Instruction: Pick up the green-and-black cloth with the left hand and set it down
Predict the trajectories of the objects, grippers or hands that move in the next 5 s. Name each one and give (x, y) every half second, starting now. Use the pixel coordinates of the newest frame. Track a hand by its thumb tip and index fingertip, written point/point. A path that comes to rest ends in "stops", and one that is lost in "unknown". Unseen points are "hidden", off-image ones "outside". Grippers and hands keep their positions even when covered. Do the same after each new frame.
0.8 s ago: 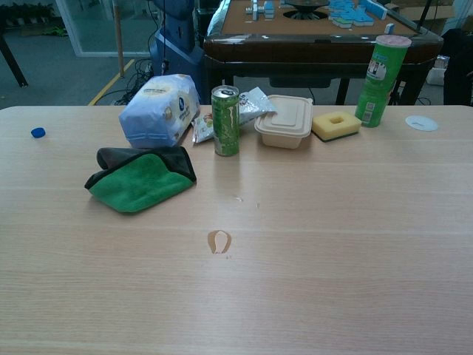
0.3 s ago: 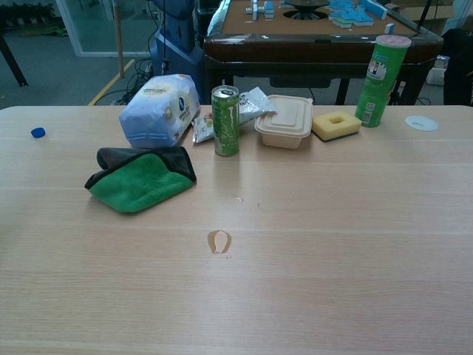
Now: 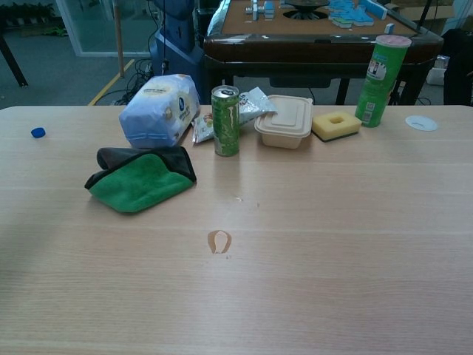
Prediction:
green-and-black cloth: (140, 178) (140, 178) (140, 178) (141, 179) (142, 181) (142, 187) (146, 203) (163, 218) (178, 222) (184, 224) (204, 247)
left robot hand: outside (90, 167)/(122, 111) (98, 172)/(127, 120) (110, 182)/(134, 141) (125, 193)/(140, 162) (140, 194)/(146, 166) (139, 210)/(147, 174) (152, 225)/(166, 189) (163, 226)/(180, 193) (171, 232)/(190, 199) (192, 261)/(213, 226)

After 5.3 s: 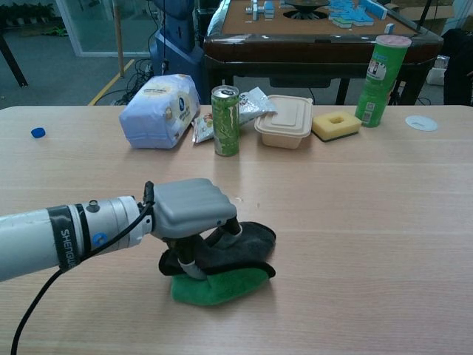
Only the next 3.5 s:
green-and-black cloth: (217, 263) (195, 217) (187, 210) (215, 252) (214, 249) (167, 166) (140, 180) (139, 180)
left robot hand: (205, 277)/(228, 242) (180, 218)/(193, 188) (173, 212)/(185, 184) (202, 268)/(224, 234) (201, 255)/(219, 218) (157, 169)/(165, 135) (130, 153)/(152, 98) (66, 143)/(83, 75)

